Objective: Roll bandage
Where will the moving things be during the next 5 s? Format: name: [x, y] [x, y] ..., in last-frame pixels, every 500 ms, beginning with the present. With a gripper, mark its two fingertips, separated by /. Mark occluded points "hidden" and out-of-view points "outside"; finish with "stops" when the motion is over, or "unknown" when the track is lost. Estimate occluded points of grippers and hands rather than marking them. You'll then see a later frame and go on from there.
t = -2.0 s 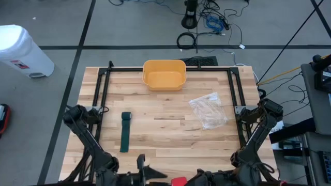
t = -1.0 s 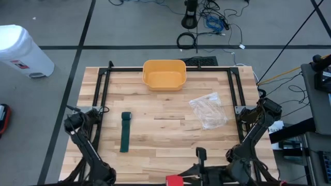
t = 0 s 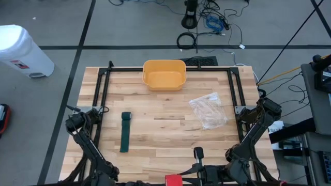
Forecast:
robot's left gripper: outside outside outside outside outside [170, 185]/outside [171, 181]/[172, 182] [174, 182]/[174, 183] stops
robot's right gripper: [177, 177]/[177, 176] [177, 182]/[177, 180] [176, 180]/[176, 179] [176, 180]/[175, 178] [175, 180]/[175, 178] [187, 179]/[186, 171] outside/[190, 185] outside outside stops

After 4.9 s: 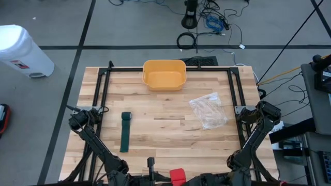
robot's left gripper: [175, 181]/[175, 183] [175, 184]/[175, 185] [175, 185]/outside outside outside outside outside [173, 182]/[173, 184] [173, 179]/[173, 181] [172, 182]/[172, 184] [170, 183]/[170, 185]
robot's right gripper: outside [178, 179]/[178, 179] [177, 171]/[177, 171] [178, 171]/[178, 170] [177, 169]/[177, 168] [180, 171]/[181, 168] outside [174, 185]/[174, 181] [169, 183]/[168, 178] [166, 178]/[166, 173] [173, 182]/[172, 177]

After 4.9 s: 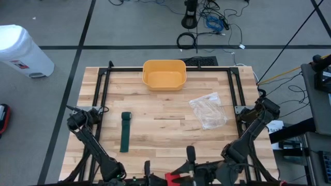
robot's right gripper: [172, 180]/[171, 175] [171, 176]/[170, 171] [172, 178]/[170, 173] [171, 177]/[170, 172] [170, 169]/[169, 164] outside/[173, 185] [169, 184]/[167, 179] [168, 182]/[167, 177] [169, 185]/[168, 181] [164, 181]/[162, 176] [165, 179]/[163, 174]

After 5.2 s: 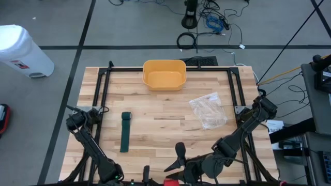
red bandage roll: [171, 184] hidden hidden hidden hidden hidden hidden hidden [169, 185] [168, 184] [168, 169]
robot's left gripper: outside outside outside outside outside outside outside outside outside outside [168, 184]/[168, 185]
robot's right gripper: [166, 177]/[164, 172] [173, 180]/[171, 175] [187, 183]/[186, 178] outside outside outside outside outside/[176, 184] [195, 159]/[199, 152] [207, 125]/[211, 117] [201, 112]/[205, 106]

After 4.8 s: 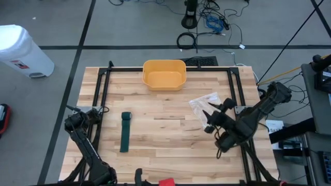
red bandage roll: [167, 183] [171, 146] [165, 133] [159, 133] [155, 134] [152, 137] [150, 139] stops
robot's left gripper: outside [174, 153]/[174, 154] [165, 135]/[165, 136] [157, 136]/[158, 137] [155, 135]/[157, 139] [155, 142]/[157, 148] [151, 147]/[153, 153] [157, 139]/[158, 147] [164, 125]/[165, 133] [163, 127]/[164, 134] [162, 128]/[163, 136]
robot's right gripper: [203, 110]/[208, 103] [199, 119]/[202, 112] [199, 124]/[202, 116] [199, 125]/[202, 117] [198, 126]/[201, 118] [198, 126]/[201, 118] [199, 124]/[202, 116] [199, 121]/[203, 115] [199, 120]/[203, 113] [199, 124]/[202, 116] [201, 126]/[205, 119]

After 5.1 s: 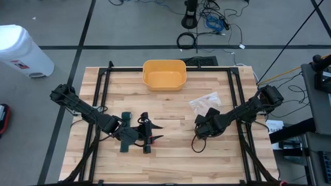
clear plastic zip bag: [209, 111] [205, 116] [201, 121] [198, 126] [199, 124] [200, 122] [202, 120] [202, 123] [198, 129] [192, 134] [188, 139]
robot's left gripper: [162, 128]/[163, 136] [162, 129]/[163, 136] [162, 129]/[162, 136] [161, 132]/[162, 139] [161, 132]/[162, 139] [162, 132]/[162, 139] [162, 132]/[162, 139] [162, 132]/[162, 140] [164, 146]/[162, 153] [170, 148]/[169, 156] [169, 150]/[167, 159]
robot's right gripper: [201, 125]/[205, 118] [208, 125]/[209, 124] [202, 139]/[202, 139] [205, 137]/[206, 135] [202, 140]/[204, 133] [185, 137]/[186, 130] [187, 130]/[188, 126] [190, 131]/[190, 131] [182, 147]/[182, 147] [186, 146]/[186, 146] [188, 156]/[187, 151]

